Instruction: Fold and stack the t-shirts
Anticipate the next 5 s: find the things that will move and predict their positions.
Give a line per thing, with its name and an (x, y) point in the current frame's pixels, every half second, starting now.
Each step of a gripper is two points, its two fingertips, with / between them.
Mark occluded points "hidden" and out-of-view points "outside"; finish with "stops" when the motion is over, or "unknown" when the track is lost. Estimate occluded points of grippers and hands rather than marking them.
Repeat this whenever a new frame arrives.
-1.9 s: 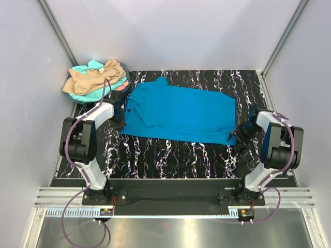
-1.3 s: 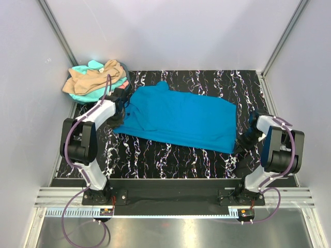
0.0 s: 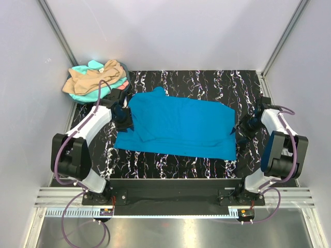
left gripper: (123, 132)/(134, 130) (131, 131)/(140, 130) (131, 131)/(141, 129) (132, 129)/(140, 128) (137, 137)/(144, 135) (142, 140)/(145, 139) (141, 135)/(143, 134) (140, 129)/(142, 129) (140, 130)/(143, 130) (132, 131)/(137, 129) (117, 131)/(127, 127)
right gripper: (231, 133)/(238, 143) (231, 137)/(236, 142) (230, 138)/(233, 143) (231, 140)/(233, 142) (231, 140)/(233, 142) (231, 141)/(233, 142) (232, 142)/(234, 143) (233, 142)/(234, 143) (233, 140)/(235, 141) (233, 138)/(237, 142) (233, 137)/(241, 144)

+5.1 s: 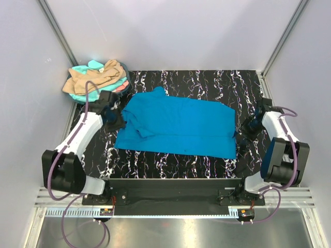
left gripper: (114, 131)/(126, 127) (103, 143)/(115, 138) (105, 147)/(116, 142) (108, 147)/(118, 142) (112, 144)/(116, 142) (102, 147)/(111, 141) (120, 142)/(131, 136) (131, 140)/(141, 135) (137, 135)/(146, 129) (131, 139)/(142, 134) (123, 144)/(136, 140)
right gripper: (233, 136)/(242, 144) (226, 146)/(231, 150) (226, 146)/(230, 151) (226, 148)/(229, 152) (227, 151)/(229, 154) (232, 145)/(236, 150) (230, 139)/(237, 144) (228, 139)/(234, 143) (228, 139)/(233, 144) (222, 140)/(227, 143) (214, 140)/(220, 143)

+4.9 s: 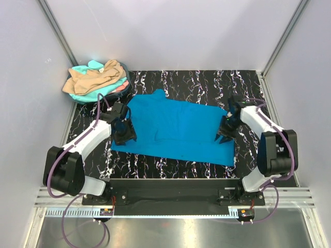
blue t-shirt: (174, 130) (174, 130) (174, 130) (176, 130) (183, 132) (187, 133) (187, 133) (187, 133) (187, 133) (185, 134) (184, 134)
left gripper: (123, 145)/(136, 140) (122, 142)/(137, 136) (125, 106)/(139, 102) (127, 106)/(141, 102) (132, 98)/(144, 95) (139, 95)/(147, 93) (141, 96)/(149, 95) (142, 99)/(150, 97) stops
right gripper: (215, 140)/(220, 143) (204, 144)/(214, 146) (209, 123)/(220, 128) (217, 124)/(227, 130) (226, 124)/(237, 132) (236, 114)/(247, 123) (244, 112)/(250, 119) (240, 116)/(245, 120) (236, 117)/(238, 119) (227, 120)/(234, 126) (216, 131)/(224, 136)

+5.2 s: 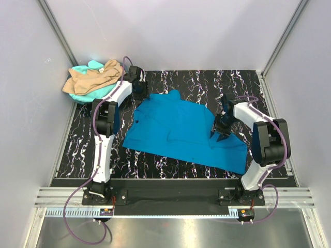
left gripper: (142, 101)/(149, 99) (141, 101)/(148, 99) (141, 101)/(148, 99) (141, 101)/(150, 99) (140, 100)/(147, 97) (143, 98)/(151, 96) (144, 97)/(151, 95) (143, 96)/(148, 94) (143, 94)/(146, 93) (142, 97)/(145, 96) (138, 101)/(140, 100)
right gripper: (210, 137)/(217, 141) (209, 143)/(214, 145) (211, 145)/(215, 145) (219, 137)/(220, 137) (237, 122)/(239, 122) (238, 118)/(241, 118) (240, 118)/(242, 118) (243, 120)/(245, 120) (246, 121)/(248, 121) (247, 123)/(249, 123) (247, 128)/(249, 128)

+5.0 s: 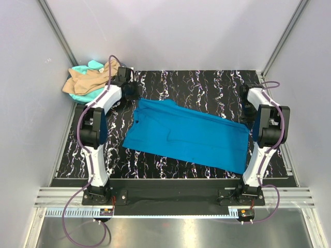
blue t-shirt: (187, 136) (187, 140) (187, 142) (185, 142) (181, 142) stops
left gripper: (138, 100)/(140, 99) (134, 109)/(137, 108) (131, 114)/(133, 113) (127, 117)/(132, 115) (123, 115)/(136, 112) (133, 117)/(148, 115) (136, 112)/(149, 112) (139, 116)/(147, 117) (139, 125)/(144, 125) (133, 131)/(147, 131) (140, 124)/(148, 123)
right gripper: (247, 128)/(249, 128) (248, 134)/(250, 134) (249, 140)/(251, 140) (246, 140)/(251, 142) (234, 127)/(245, 134) (215, 120)/(227, 132) (207, 122)/(217, 131) (195, 123)/(205, 131) (191, 128)/(201, 135) (194, 135)/(204, 141) (203, 133)/(212, 137)

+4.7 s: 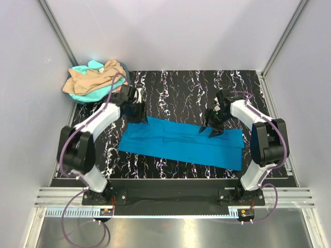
left gripper: (136, 123)/(148, 123) (143, 124)/(148, 123) (146, 126)/(150, 126) (140, 136)/(151, 137) (140, 134)/(151, 134) (150, 144)/(157, 144) (146, 142)/(155, 142) (144, 136)/(155, 135) (149, 133)/(158, 131) (148, 134)/(156, 133) (149, 133)/(152, 133)
right gripper: (199, 132)/(209, 137) (206, 133)/(214, 137) (208, 135)/(215, 138) (208, 138)/(214, 142) (208, 141)/(214, 144) (208, 141)/(214, 144) (209, 141)/(214, 144) (210, 141)/(215, 144) (210, 142)/(216, 145) (212, 142)/(217, 145) (223, 142)/(227, 144)

